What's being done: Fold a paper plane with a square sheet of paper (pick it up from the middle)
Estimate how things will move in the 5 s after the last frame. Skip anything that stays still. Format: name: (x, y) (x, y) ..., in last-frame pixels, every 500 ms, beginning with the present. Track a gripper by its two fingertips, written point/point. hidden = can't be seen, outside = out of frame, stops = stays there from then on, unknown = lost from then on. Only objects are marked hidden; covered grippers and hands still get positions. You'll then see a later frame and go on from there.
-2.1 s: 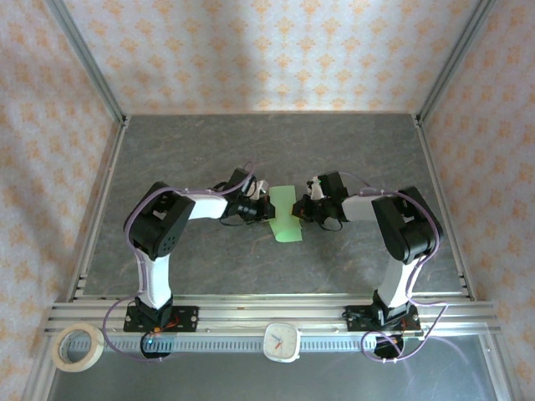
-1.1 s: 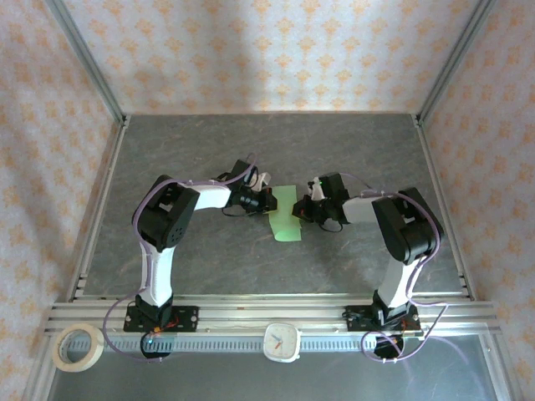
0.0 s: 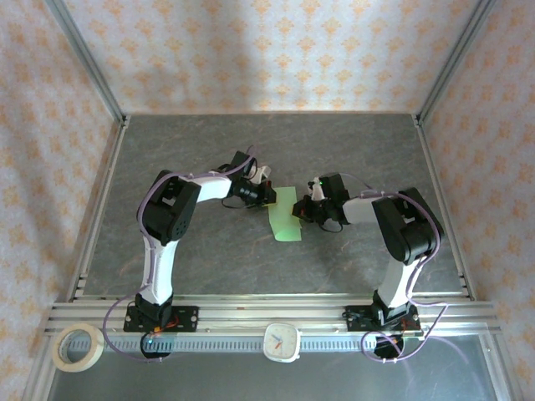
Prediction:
robot's left gripper: (276, 202)/(276, 201) (266, 191)/(267, 191) (263, 184)/(264, 184) (279, 188)/(279, 188) (274, 187)/(274, 187) (264, 178)/(264, 178) (284, 220)/(284, 220) (273, 222)/(273, 222) stops

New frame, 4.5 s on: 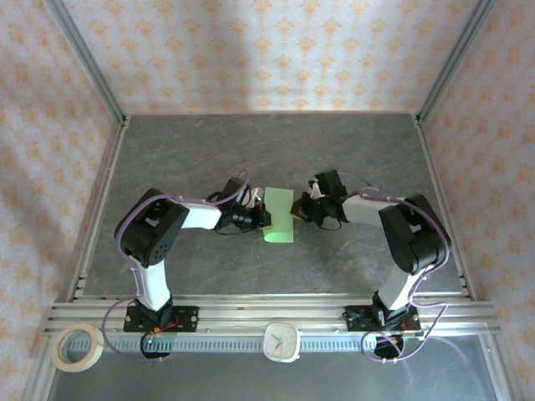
robot's left gripper: (272, 223)/(272, 223) (272, 222)/(272, 222) (269, 203)/(271, 202) (271, 189)/(273, 188) (267, 190)/(267, 190) (263, 192)/(263, 192) (263, 191)/(264, 191) (264, 180)/(266, 180) (265, 208)/(265, 208) stops

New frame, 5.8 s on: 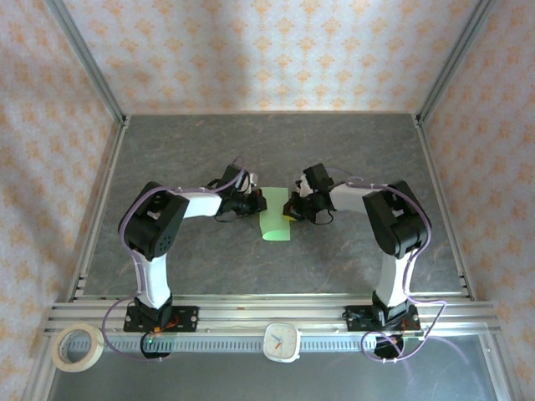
robot's left gripper: (266, 207)/(266, 207) (268, 200)/(269, 199) (264, 227)/(265, 227) (261, 226)/(262, 226) (266, 235)/(266, 235) (262, 235)/(262, 234) (265, 235)/(265, 235) (258, 241)/(258, 241) (266, 218)/(267, 218) (258, 235)/(259, 235) (258, 229)/(259, 229)

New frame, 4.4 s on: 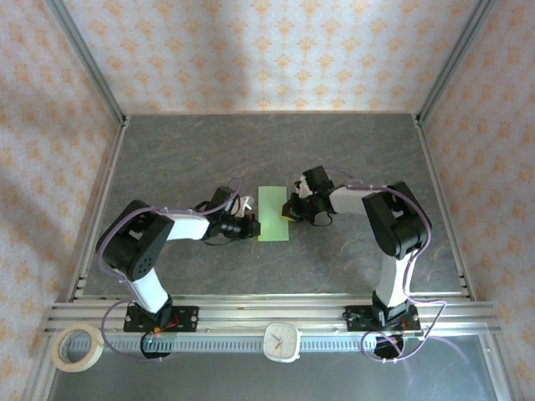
robot's left gripper: (261, 232)/(261, 232) (255, 235)/(255, 235) (267, 232)/(267, 232) (260, 242)/(261, 242) (254, 220)/(255, 220) (272, 187)/(273, 187) (271, 196)/(272, 195) stops
robot's right gripper: (283, 217)/(283, 217) (283, 217)/(283, 217) (283, 217)/(283, 217) (283, 217)/(283, 217) (284, 215)/(284, 215) (291, 222)/(299, 226) (292, 230)/(301, 236) (287, 230)/(295, 236) (280, 215)/(285, 220) (281, 212)/(285, 215) (285, 215)/(286, 215)

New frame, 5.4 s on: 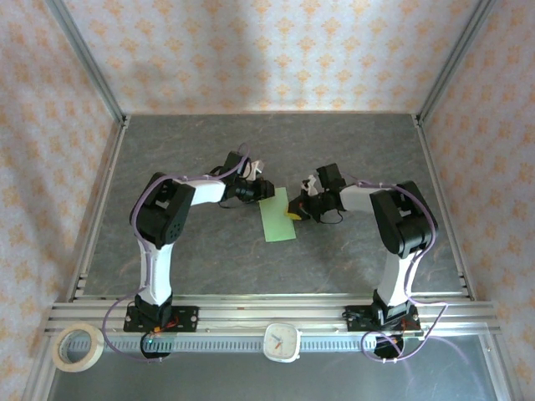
green folded paper: (276, 214) (278, 211) (278, 211) (278, 211) (278, 211) (278, 208) (277, 201) (282, 206) stops
robot's left gripper: (270, 195)/(275, 193) (277, 206)/(285, 208) (290, 224)/(305, 239) (284, 217)/(298, 233) (284, 220)/(292, 229) (288, 223)/(289, 223) (286, 210)/(286, 210) (293, 212)/(293, 212) (290, 212)/(290, 213) (282, 215)/(283, 215) (276, 213)/(277, 213)
robot's right gripper: (285, 214)/(286, 214) (290, 215)/(290, 215) (289, 213)/(289, 213) (289, 213)/(289, 213) (289, 213)/(289, 213) (292, 203)/(297, 208) (316, 209)/(320, 213) (297, 215)/(297, 215) (295, 223)/(295, 223) stops

